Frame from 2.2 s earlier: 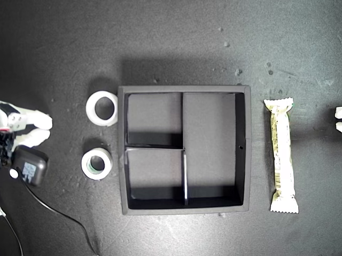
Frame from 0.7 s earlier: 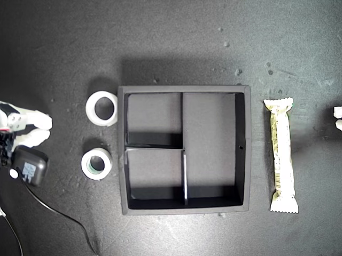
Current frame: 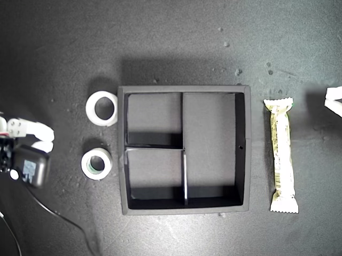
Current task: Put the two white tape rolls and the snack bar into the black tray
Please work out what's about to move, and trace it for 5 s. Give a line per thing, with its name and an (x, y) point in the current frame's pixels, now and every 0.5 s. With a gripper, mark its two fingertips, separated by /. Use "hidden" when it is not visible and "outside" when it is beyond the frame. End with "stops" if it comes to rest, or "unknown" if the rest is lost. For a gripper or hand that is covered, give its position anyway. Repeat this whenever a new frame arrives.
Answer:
thin white tape roll: (103, 108) (103, 108) (103, 108) (101, 110) (98, 103) (96, 87) (96, 85) (96, 86) (96, 89) (95, 92) (96, 94)
robot's left gripper: (51, 142)/(51, 142) (73, 128)/(77, 116) (98, 129)/(108, 117) (93, 127)/(102, 118) (90, 111)/(91, 110) (89, 100)/(90, 99) (90, 99)/(91, 98) (90, 99)/(91, 98) (91, 103)/(91, 102) (89, 105)/(90, 104) (89, 108)/(90, 107)
robot's right gripper: (325, 103)/(325, 102) (322, 97)/(322, 97) (324, 115)/(324, 113) (321, 116)/(322, 113) (341, 101)/outside outside outside outside outside outside outside

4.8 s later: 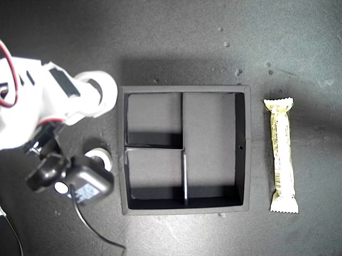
thin white tape roll: (94, 94) (98, 94) (126, 113) (136, 117) (147, 121) (154, 124) (149, 125) (145, 126) stops
yellow wrapped snack bar: (282, 155) (282, 155) (282, 155) (283, 156) (284, 156) (281, 158) (261, 167) (241, 176) (221, 175) (218, 156) (218, 156)
robot's left gripper: (89, 108)/(90, 106) (93, 108)/(94, 107) (117, 123)/(118, 122) (140, 126)/(141, 125) (142, 126)/(143, 125) (137, 142)/(138, 141) (139, 142)/(147, 135) (118, 138)/(129, 125) (87, 182)/(96, 170) (87, 187)/(95, 176) (89, 187)/(97, 176)
robot's right gripper: outside (325, 112)/(326, 100) (317, 150)/(304, 143) (301, 165)/(286, 161) (287, 162)/(271, 158) (283, 161)/(278, 160) (283, 182)/(280, 181) (234, 183)/(231, 183) (239, 184)/(222, 185) (261, 170)/(248, 169) (276, 183)/(270, 181)

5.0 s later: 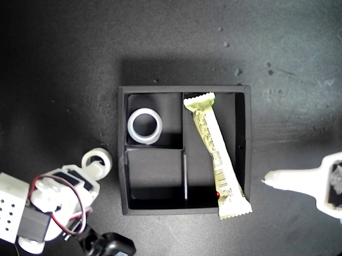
thick white tape roll: (97, 164) (96, 161) (94, 160) (100, 163) (132, 167) (168, 177) (157, 184) (153, 184) (150, 184) (146, 185) (146, 185)
yellow wrapped snack bar: (218, 156) (218, 156) (218, 156) (218, 156) (218, 156) (218, 156) (218, 156) (216, 158) (215, 160) stops
robot's left gripper: (89, 187)/(97, 176) (89, 184)/(97, 173) (88, 176)/(95, 165) (85, 169)/(86, 168) (136, 183)/(137, 182) (158, 194)/(159, 192) (145, 195)/(150, 190) (124, 194)/(138, 178) (55, 168)/(56, 167) (53, 142)/(53, 141) (54, 137)/(54, 137)
robot's right gripper: (276, 183)/(270, 181) (281, 203)/(277, 202) (284, 215)/(280, 215) (298, 182)/(298, 181) outside outside (339, 160)/(339, 160) (341, 160)/(341, 160) (326, 144)/(326, 144) (323, 136)/(323, 136) (335, 135)/(335, 134)

